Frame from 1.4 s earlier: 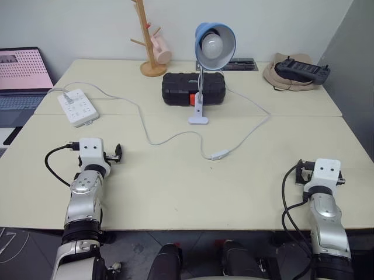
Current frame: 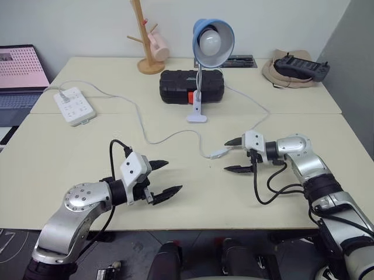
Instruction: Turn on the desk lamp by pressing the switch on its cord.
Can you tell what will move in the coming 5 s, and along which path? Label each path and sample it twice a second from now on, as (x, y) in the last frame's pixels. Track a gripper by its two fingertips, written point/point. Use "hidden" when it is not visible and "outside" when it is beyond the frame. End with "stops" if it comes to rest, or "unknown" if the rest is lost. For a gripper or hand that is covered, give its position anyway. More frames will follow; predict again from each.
white inline cord switch: (219, 153) (219, 153) (218, 149) (223, 128) (234, 99) (233, 95) (234, 96) (232, 101) (231, 104) (232, 106) (236, 100)
left gripper: (169, 162)/(182, 186) (166, 157)/(182, 179) (166, 151)/(182, 172) (180, 134)/(193, 148) (211, 100)/(215, 106) (231, 87)/(226, 103) (232, 87)/(228, 103) (235, 91)/(231, 103) (235, 91)/(231, 105) (232, 86)/(228, 106) (230, 83)/(227, 104)
right gripper: (224, 144)/(224, 169) (222, 145)/(222, 160) (224, 146)/(223, 154) (230, 130)/(229, 134) (239, 107)/(240, 110) (238, 104)/(241, 106) (240, 107)/(243, 109) (238, 111)/(241, 113) (237, 113)/(240, 115) (238, 114)/(241, 116) (243, 109)/(245, 111)

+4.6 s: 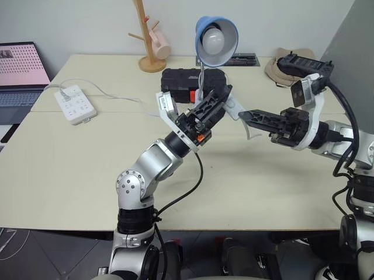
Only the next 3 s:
white inline cord switch: (232, 106) (235, 100) (231, 103) (231, 102) (229, 106) (217, 120) (208, 137)
left gripper: (231, 85)/(227, 107) (230, 83)/(228, 105) (233, 85)/(229, 108) (231, 90)/(228, 105) (224, 93)/(223, 109) (190, 115)/(197, 130) (162, 130)/(176, 147)
right gripper: (238, 114)/(241, 116) (241, 109)/(244, 112) (237, 111)/(239, 113) (237, 112)/(240, 114) (235, 114)/(237, 117) (224, 125)/(223, 129) (215, 139)/(212, 143)

